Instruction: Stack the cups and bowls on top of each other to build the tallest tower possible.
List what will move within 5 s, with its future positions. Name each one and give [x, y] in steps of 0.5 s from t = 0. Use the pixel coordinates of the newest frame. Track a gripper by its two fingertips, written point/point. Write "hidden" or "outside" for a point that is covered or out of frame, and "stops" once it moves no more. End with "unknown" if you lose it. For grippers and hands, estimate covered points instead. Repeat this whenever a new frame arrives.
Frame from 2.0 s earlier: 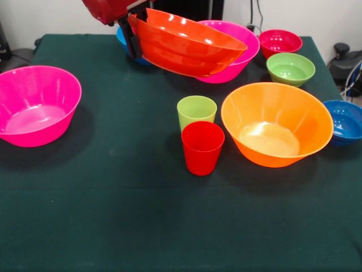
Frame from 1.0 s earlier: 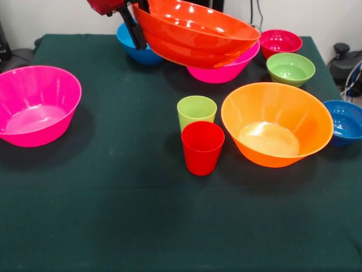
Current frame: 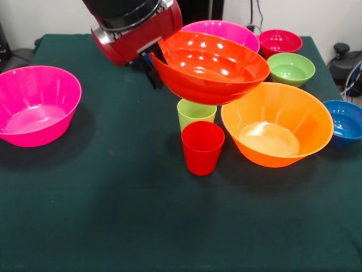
red-orange ribbed bowl: [210, 68] [214, 82] [217, 92] [221, 94] [224, 92] [227, 91] [229, 92] [228, 93] [227, 93] [226, 91] [224, 87]
gripper: [167, 81]/[167, 81] [173, 97]/[173, 97] [175, 108]/[175, 108] [180, 108]/[180, 108] [183, 107]/[183, 107] [186, 105]/[186, 105] [190, 108]/[190, 108] [189, 108]/[189, 108] [188, 108]/[188, 108] [187, 107]/[187, 107] [187, 102]/[187, 102]

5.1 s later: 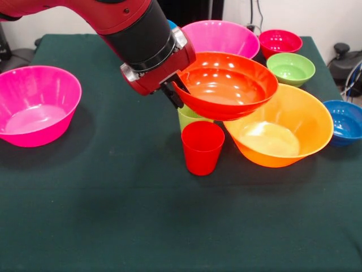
red-orange ribbed bowl: [224, 86] [224, 92] [226, 99] [227, 97] [230, 95] [232, 92] [231, 92] [231, 93] [229, 98] [227, 101] [224, 102]
gripper: [187, 101]/[187, 101] [188, 107]/[188, 107] [189, 112]/[189, 112] [191, 112]/[191, 112] [194, 109]/[194, 109] [197, 107]/[197, 107] [197, 107]/[197, 107] [196, 107]/[196, 107] [194, 112]/[194, 112] [192, 114]/[192, 114] [190, 114]/[190, 114]

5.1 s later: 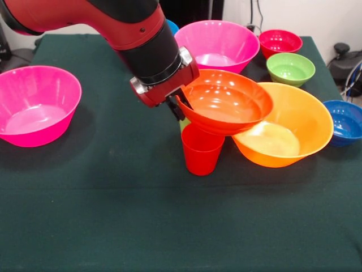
red-orange ribbed bowl: [224, 102] [219, 103] [214, 102] [215, 99] [228, 101] [236, 104] [237, 103] [238, 98] [237, 97] [236, 98] [233, 100]
gripper: [189, 115]/[189, 115] [183, 115]/[183, 115] [177, 114]/[177, 114] [180, 111]/[180, 111] [194, 115]/[194, 115] [201, 118]/[201, 118] [202, 117]/[202, 117] [205, 111]/[205, 111] [203, 110]/[203, 110] [202, 111]/[202, 111] [198, 112]/[198, 112]

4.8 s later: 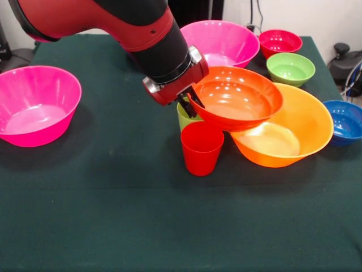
red-orange ribbed bowl: [235, 99] [230, 101] [227, 101] [229, 96] [235, 92] [249, 97] [249, 98] [249, 97] [244, 88] stops
gripper: [199, 112]/[199, 112] [193, 113]/[193, 113] [191, 113]/[191, 113] [193, 107]/[193, 107] [211, 97]/[196, 108] [219, 97]/[202, 111] [219, 97]/[202, 111] [219, 97]/[202, 110] [211, 104]/[211, 104] stops

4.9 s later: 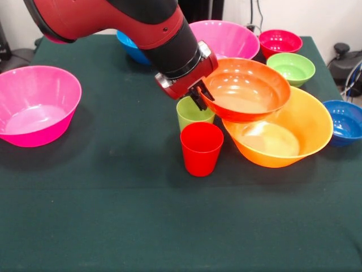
red-orange ribbed bowl: [245, 90] [239, 88] [237, 89] [238, 95] [240, 97] [240, 97] [239, 98] [237, 99] [232, 98] [231, 96] [243, 103]
gripper: [210, 104]/[210, 104] [206, 103]/[206, 103] [204, 102]/[204, 102] [204, 109]/[204, 109] [206, 110]/[206, 110] [206, 110]/[206, 110] [205, 111]/[205, 111] [203, 112]/[203, 112] [198, 111]/[198, 111] [198, 110]/[198, 110] [207, 103]/[188, 116]

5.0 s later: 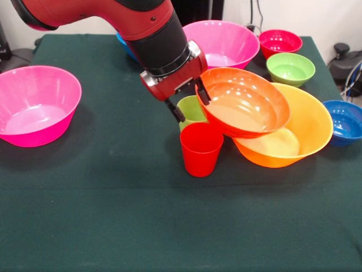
red-orange ribbed bowl: [243, 103] [243, 103] [243, 103] [236, 101] [234, 100] [234, 100] [233, 100] [232, 101] [229, 104] [230, 105] [236, 104]
gripper: [207, 103]/[188, 116] [206, 103]/[188, 116] [206, 103]/[187, 116] [197, 110]/[197, 110] [196, 109]/[196, 109] [196, 109]/[196, 109] [196, 109]/[196, 109] [195, 110]/[195, 110] [191, 113]/[191, 113] [194, 112]/[187, 116] [201, 107]/[182, 120]

